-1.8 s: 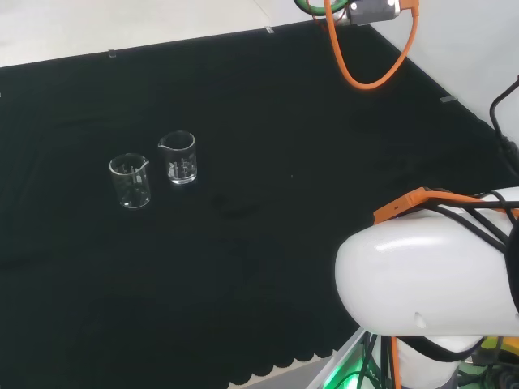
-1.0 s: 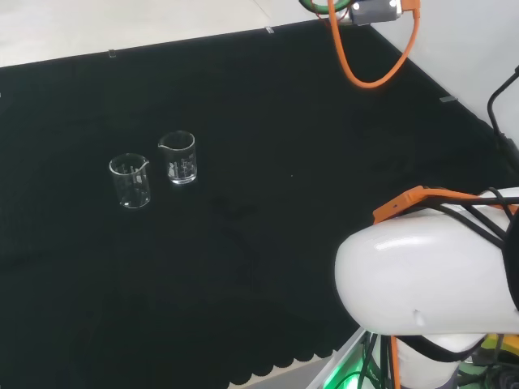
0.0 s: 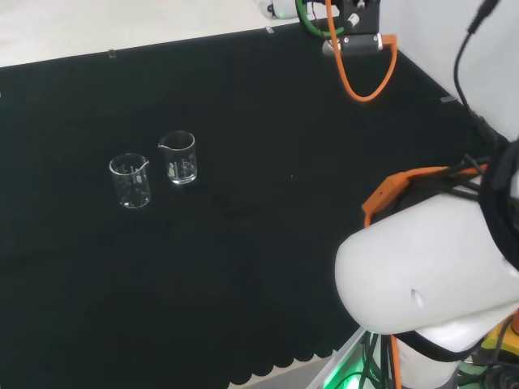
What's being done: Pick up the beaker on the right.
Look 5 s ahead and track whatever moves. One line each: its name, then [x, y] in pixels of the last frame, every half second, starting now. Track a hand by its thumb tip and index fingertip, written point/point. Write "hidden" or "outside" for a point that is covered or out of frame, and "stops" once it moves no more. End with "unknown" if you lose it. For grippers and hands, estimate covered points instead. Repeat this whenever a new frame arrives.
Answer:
white and black robot hand: [262, 6]/[270, 0] [250, 38]/[258, 8] [241, 62]/[247, 28] [230, 84]/[230, 45] [223, 105]/[219, 67] [218, 123]/[212, 86] [217, 135]/[210, 99] [217, 146]/[209, 109] [213, 153]/[205, 115] [208, 157]/[200, 119] [201, 159]/[193, 121]

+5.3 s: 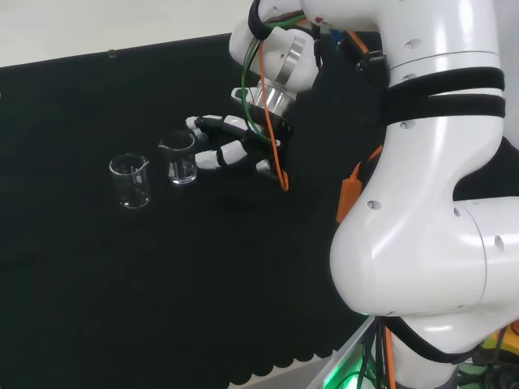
white and black robot hand: [197, 160]/[188, 122] [193, 161]/[185, 124] [189, 163]/[183, 125] [182, 162]/[178, 124] [176, 163]/[172, 125] [174, 163]/[171, 126] [171, 165]/[169, 126] [170, 165]/[169, 127] [169, 167]/[167, 130] [167, 167]/[165, 132] [166, 168]/[164, 141]

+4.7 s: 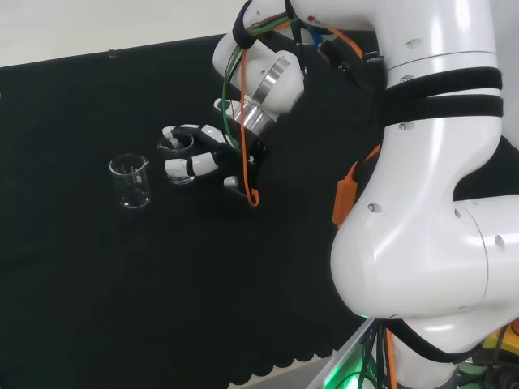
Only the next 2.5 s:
clear glass beaker: [178, 159] [182, 162] [187, 161] [187, 152] [188, 144] [187, 137]
white and black robot hand: [166, 168]/[164, 133] [165, 169]/[164, 147] [167, 168]/[167, 148] [168, 160]/[166, 140] [168, 152]/[166, 131] [167, 146]/[166, 124]

